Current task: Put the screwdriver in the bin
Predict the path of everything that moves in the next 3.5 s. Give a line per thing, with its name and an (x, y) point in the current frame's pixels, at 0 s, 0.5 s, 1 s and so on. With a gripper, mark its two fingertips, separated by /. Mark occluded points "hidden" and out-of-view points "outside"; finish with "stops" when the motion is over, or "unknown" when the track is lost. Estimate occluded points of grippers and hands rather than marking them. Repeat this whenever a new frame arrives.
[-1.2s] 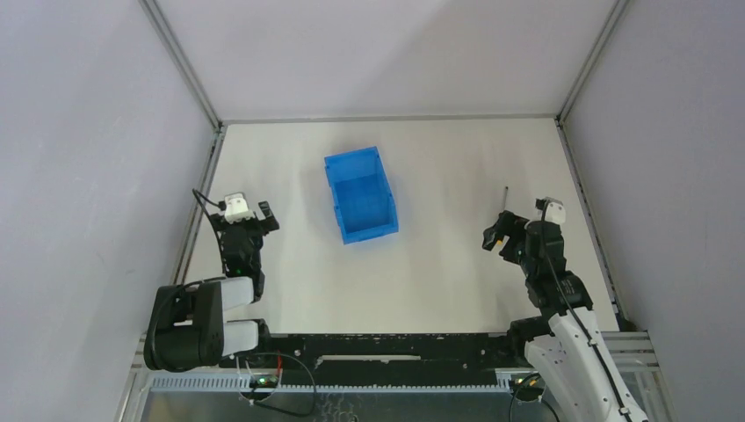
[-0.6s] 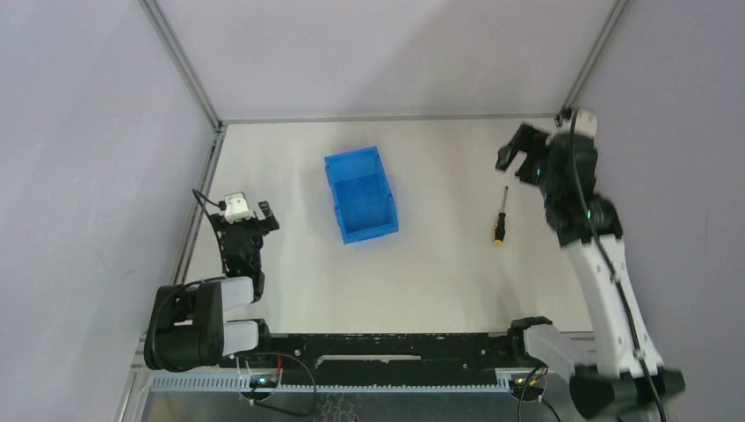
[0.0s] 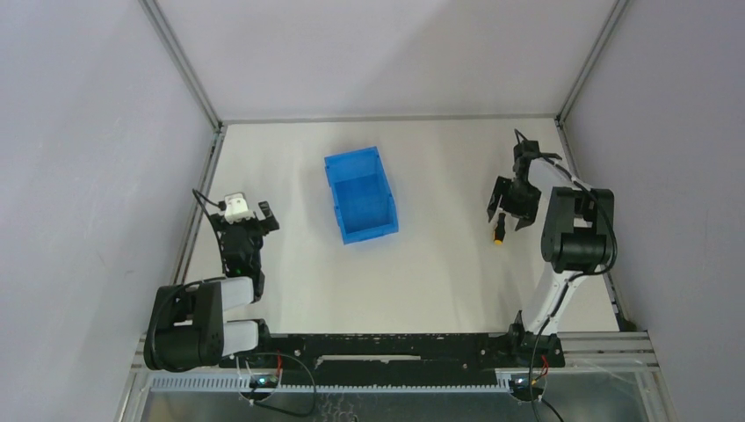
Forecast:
black and yellow screwdriver: (502, 217) (509, 198) (485, 164) (405, 170) (365, 195) (364, 207) stops
right gripper: (489, 220)/(517, 228) (503, 207)/(513, 210) (480, 174)/(489, 176) (403, 180)/(412, 178) (365, 205)/(373, 200) (359, 209)/(374, 203) (361, 195)/(387, 187) (420, 198)/(443, 196)

